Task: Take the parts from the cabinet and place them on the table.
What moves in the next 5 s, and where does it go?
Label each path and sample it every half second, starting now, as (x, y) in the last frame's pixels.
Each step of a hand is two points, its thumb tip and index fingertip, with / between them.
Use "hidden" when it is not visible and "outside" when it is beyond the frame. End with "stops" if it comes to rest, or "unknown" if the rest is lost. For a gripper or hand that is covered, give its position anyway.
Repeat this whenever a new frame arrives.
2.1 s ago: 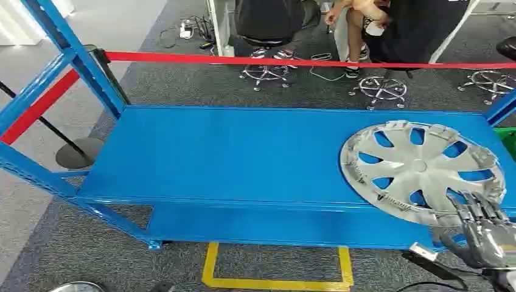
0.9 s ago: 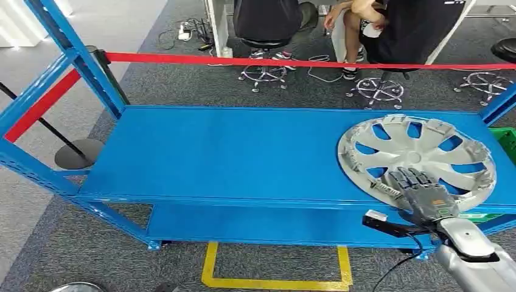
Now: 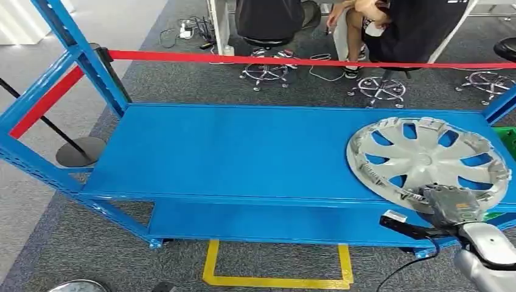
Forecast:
silver wheel cover: (428, 165) (453, 159) (484, 161) (495, 161) (494, 161) (508, 137) (511, 137) (512, 157) (511, 166) stops
right robot hand: (422, 203)/(416, 191) (479, 189)/(475, 175) outside outside outside outside outside outside outside outside outside

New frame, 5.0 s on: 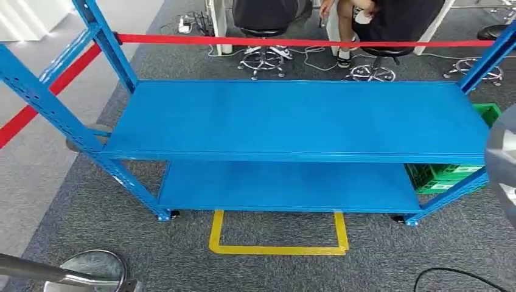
silver wheel cover: (508, 165) (507, 162) (505, 164) (505, 169) (506, 173) hidden (508, 186) (508, 186) (510, 190) (510, 186) (472, 175)

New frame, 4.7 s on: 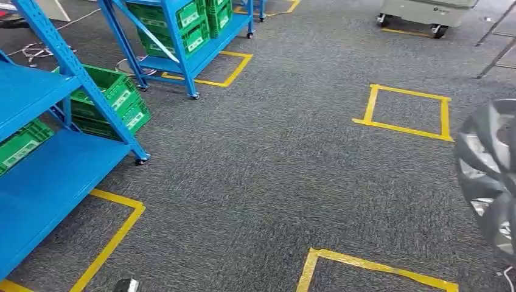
silver wheel cover: (504, 179) (451, 173) (421, 182) (427, 195) (473, 180) hidden hidden hidden hidden hidden hidden
white curved plastic part: hidden hidden hidden hidden (500, 77) (455, 65) (399, 55) (378, 55) (353, 55) (329, 69) (335, 96)
right robot hand: outside (439, 207)/(472, 194) (432, 216)/(462, 204) (447, 233)/(460, 212) outside outside outside outside outside outside outside

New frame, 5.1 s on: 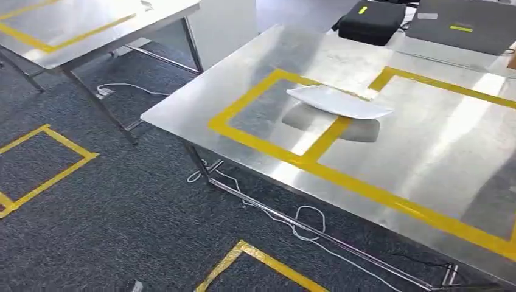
silver wheel cover: hidden hidden hidden hidden hidden hidden hidden hidden (431, 133) (369, 125) (357, 124)
white curved plastic part: (338, 102) (327, 120) (315, 139) (308, 153) (318, 152) (287, 148) (253, 142) (253, 140) stops
right robot hand: outside outside outside outside outside outside outside outside (419, 152)/(425, 135) (357, 145)/(359, 126) (351, 144)/(352, 125)

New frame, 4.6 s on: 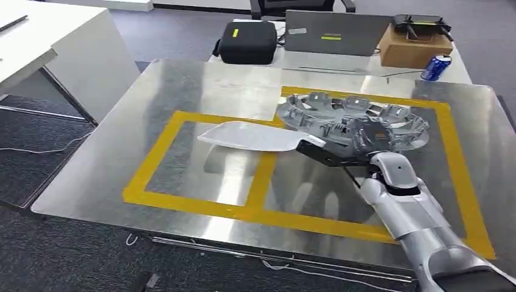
silver wheel cover: (353, 123) (358, 124) (363, 125) (368, 126) (365, 124) (353, 128) (349, 127) (348, 127) stops
white curved plastic part: (254, 136) (254, 136) (254, 136) (254, 136) (254, 136) (256, 134) (251, 143) (251, 148) stops
right robot hand: (342, 143)/(343, 123) (354, 145)/(354, 126) (365, 147)/(366, 128) (377, 148)/(377, 130) (375, 146)/(377, 127) (359, 139)/(358, 111) (404, 97)/(445, 38) outside outside outside outside

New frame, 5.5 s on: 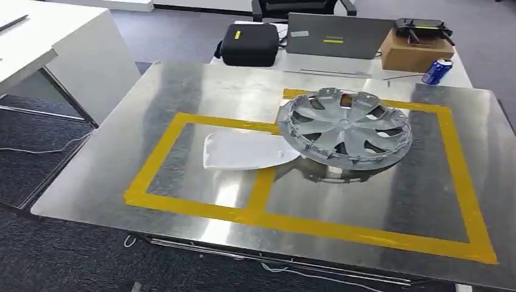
silver wheel cover: (345, 129) (345, 129) (329, 122) (327, 104) (334, 89) (329, 74) (337, 62) (331, 52) (326, 43) (298, 35) (254, 27)
white curved plastic part: (251, 151) (251, 151) (238, 144) (241, 126) (257, 108) (256, 90) (271, 75) (266, 64) (263, 54) (239, 47) (200, 40)

